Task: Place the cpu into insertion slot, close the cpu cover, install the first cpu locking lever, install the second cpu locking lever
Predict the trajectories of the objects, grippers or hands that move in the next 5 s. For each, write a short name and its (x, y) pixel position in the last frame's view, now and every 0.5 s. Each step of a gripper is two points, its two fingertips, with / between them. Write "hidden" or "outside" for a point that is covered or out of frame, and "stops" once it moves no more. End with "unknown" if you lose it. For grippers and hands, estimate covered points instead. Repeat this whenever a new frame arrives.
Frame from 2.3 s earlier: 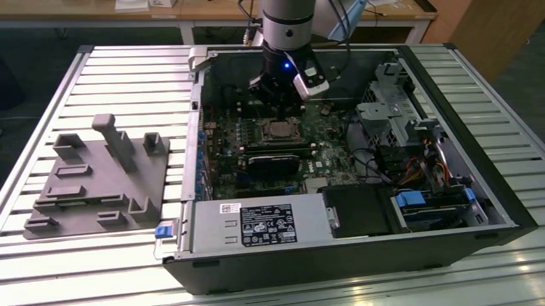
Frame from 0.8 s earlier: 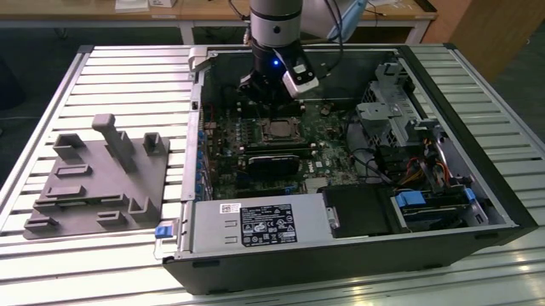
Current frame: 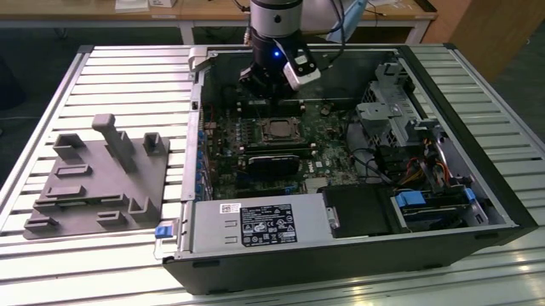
gripper: (274, 115)/(274, 115) (272, 115)/(271, 115) (264, 115)/(264, 115) (257, 115)/(257, 115) (252, 114)/(252, 114) (250, 110)/(249, 110) (247, 106)/(247, 106) (246, 103)/(246, 103) (247, 103)/(246, 103) (249, 104)/(249, 104) (254, 103)/(253, 103)

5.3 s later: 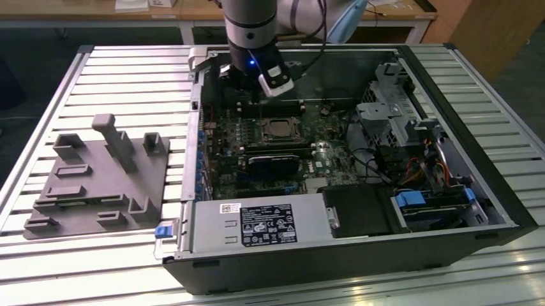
metal cpu locking lever: (260, 109) (269, 111) (275, 113) stops
gripper: (257, 103)/(257, 103) (263, 103)/(262, 103) (268, 103)/(268, 103) (273, 103)/(273, 103) (277, 103)/(276, 103) (278, 103)/(278, 103) (278, 104)/(278, 104) (280, 106)/(280, 106) (280, 109)/(280, 109) stops

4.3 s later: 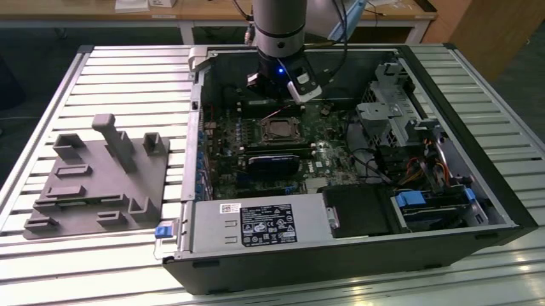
metal cpu locking lever: (294, 128) (293, 128) (292, 128) (291, 128) (291, 128) (290, 128) (288, 129) (286, 130) stops

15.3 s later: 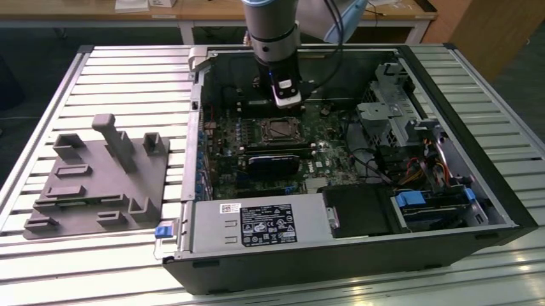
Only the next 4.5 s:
gripper: (286, 115)/(286, 115) (286, 113)/(286, 113) (287, 110)/(286, 110) (287, 110)/(286, 110) (286, 110)/(286, 110) (285, 113)/(285, 113) (284, 115)/(283, 115) (283, 119)/(282, 119) (283, 124)/(282, 124) (282, 128)/(282, 128)

